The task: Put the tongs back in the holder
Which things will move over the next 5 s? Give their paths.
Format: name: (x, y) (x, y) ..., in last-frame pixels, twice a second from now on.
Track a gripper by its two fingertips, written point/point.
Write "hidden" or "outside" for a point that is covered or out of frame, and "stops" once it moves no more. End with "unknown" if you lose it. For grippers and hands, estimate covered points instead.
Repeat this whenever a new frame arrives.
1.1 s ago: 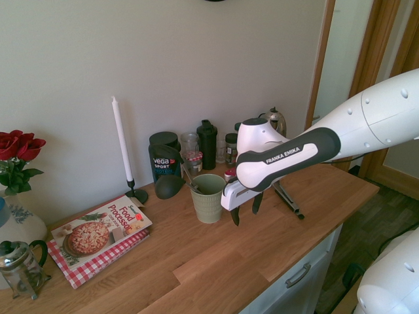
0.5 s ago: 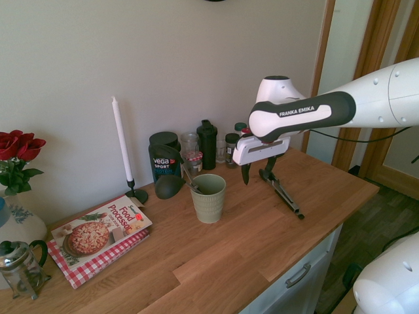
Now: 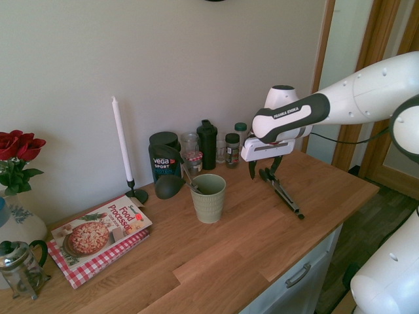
metal tongs with black tips: (281, 192) (281, 192) (281, 192) (281, 192) (281, 192) (280, 192) (276, 185) (257, 161) (228, 129) (213, 142) (211, 165)
robot gripper: (253, 179)/(272, 175) (255, 182)/(273, 178) (256, 185)/(274, 180) (258, 188)/(274, 183) (263, 190)/(273, 186) (267, 188)/(272, 186) (266, 175)/(269, 173) (250, 148)/(253, 147) (225, 116)/(229, 116) (209, 130)/(213, 129) (208, 152)/(212, 150)

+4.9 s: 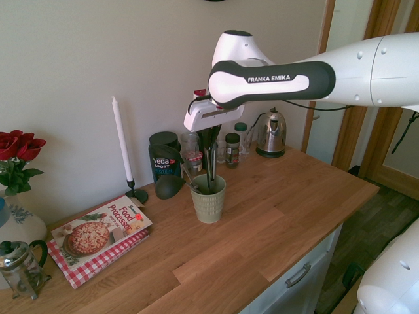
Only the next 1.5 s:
metal tongs with black tips: (210, 163) (215, 176) (213, 175) (208, 172)
robot gripper: (207, 149)/(211, 148) (212, 168)/(216, 166) (211, 166)/(219, 162) (223, 150)/(236, 145)

